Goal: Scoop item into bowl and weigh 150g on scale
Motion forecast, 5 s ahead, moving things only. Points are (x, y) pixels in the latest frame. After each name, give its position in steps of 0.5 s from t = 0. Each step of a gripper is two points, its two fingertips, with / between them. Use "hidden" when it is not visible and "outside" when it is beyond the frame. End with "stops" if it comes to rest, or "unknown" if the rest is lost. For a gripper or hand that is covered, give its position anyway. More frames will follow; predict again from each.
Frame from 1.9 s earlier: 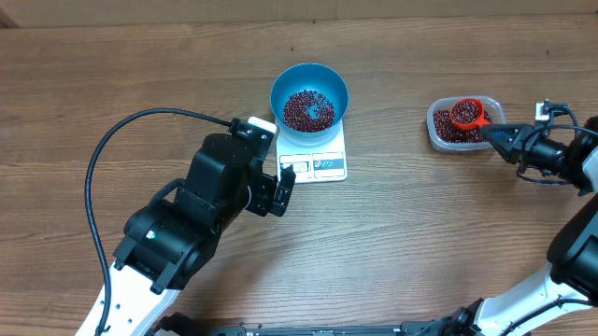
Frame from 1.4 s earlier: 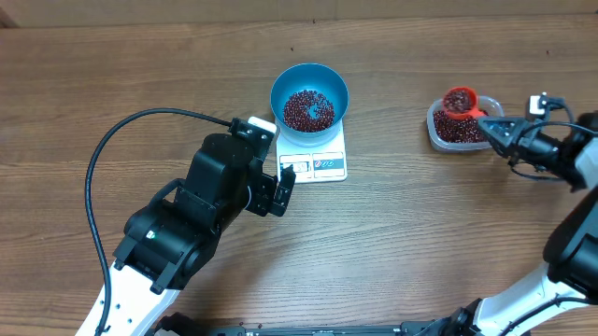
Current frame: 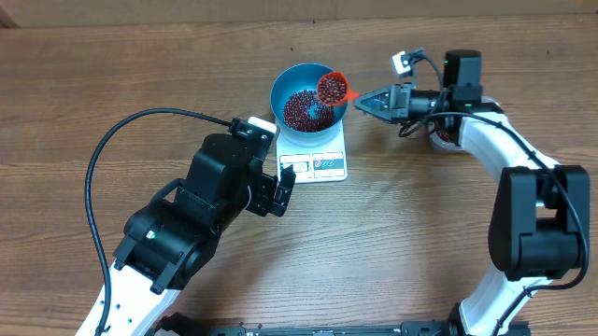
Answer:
red measuring scoop: (335, 90) (318, 81) (317, 78) (320, 76) (343, 66) (399, 70) (482, 96) (475, 121) (484, 123) (483, 123) (476, 125)
robot's right gripper: (353, 103)/(353, 103) (336, 96)/(336, 96) (338, 95)/(338, 95) (339, 91)/(339, 91) (350, 83)/(350, 83) (426, 87)/(426, 87) (492, 117)/(492, 117) (477, 135)/(477, 135) (486, 134)/(486, 134) (485, 135)/(485, 135) (474, 138)/(474, 138)

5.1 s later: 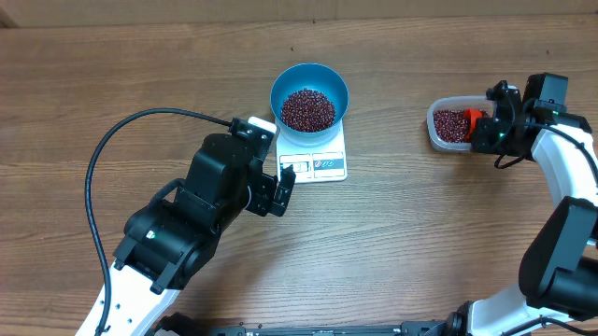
red measuring scoop: (475, 125) (466, 126) (460, 126) (457, 126) (455, 125) (453, 125) (455, 127) (461, 130) (463, 120) (457, 110) (417, 105)
robot's right gripper: (472, 139)/(472, 139) (463, 141)/(463, 141) (458, 141)/(458, 141) (453, 141)/(453, 141) (450, 140)/(450, 140) (454, 140)/(454, 140) (458, 141)/(458, 141) (469, 146)/(469, 146) (473, 137)/(473, 137) (475, 128)/(475, 128) (429, 125)/(429, 125)

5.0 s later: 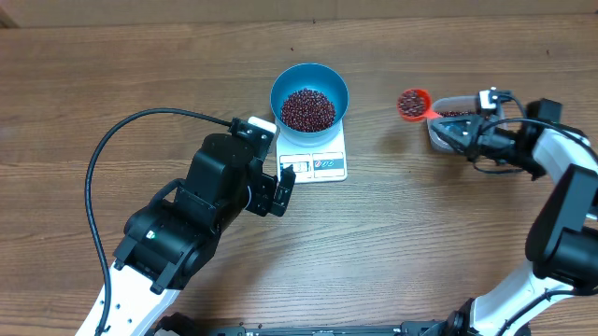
red measuring scoop: (417, 105) (372, 97) (346, 82) (324, 77) stops
robot's right gripper: (429, 125)/(429, 125) (390, 115)/(390, 115) (363, 99)/(363, 99) (343, 96)/(343, 96) (344, 93)/(344, 93) stops

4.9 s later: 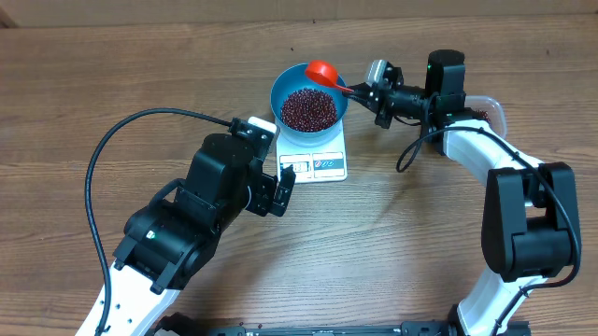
red measuring scoop: (324, 75) (330, 62) (376, 58) (421, 71) (448, 91) (475, 111) (476, 111) (477, 110) stops
robot's right gripper: (346, 90)/(346, 90) (347, 86)/(347, 86) (388, 79)/(388, 79) (458, 116)/(458, 116) (471, 135)/(471, 135) (474, 127)/(474, 127) (470, 125)/(478, 127) (469, 124)/(480, 126) stops

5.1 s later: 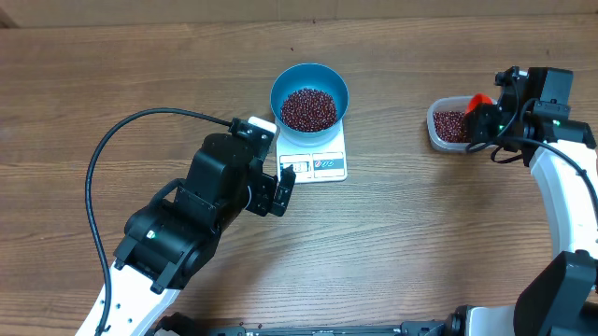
red measuring scoop: (479, 108) hidden hidden (469, 122) (465, 127) (458, 128) (452, 128) (457, 129) (466, 120) (476, 109) (435, 104)
robot's right gripper: (469, 121)/(482, 124) (470, 121)/(481, 124) (475, 122)/(475, 122) (480, 116)/(480, 116) (474, 123)/(474, 123) (458, 127)/(458, 127) (464, 129)/(464, 129) (467, 130)/(467, 130) (500, 126)/(500, 126) (505, 117)/(505, 117) (455, 111)/(455, 111)

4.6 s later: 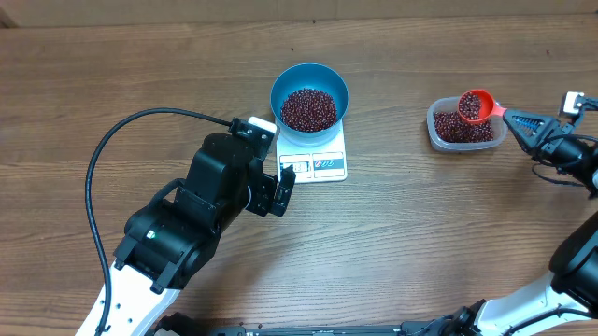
red measuring scoop: (478, 107) (425, 103) (375, 96) (346, 89) (336, 88) (326, 88) (320, 86) (321, 84) (323, 82) (322, 84) (320, 88)
robot's right gripper: (503, 115)/(503, 115) (441, 111)/(441, 111) (399, 92)/(399, 92) (362, 79)/(362, 79) (337, 82)/(337, 82) (339, 89)/(339, 89) (339, 87)/(339, 87) (340, 85)/(340, 85) (341, 84)/(341, 84) (340, 84)/(340, 84) (338, 90)/(338, 90)

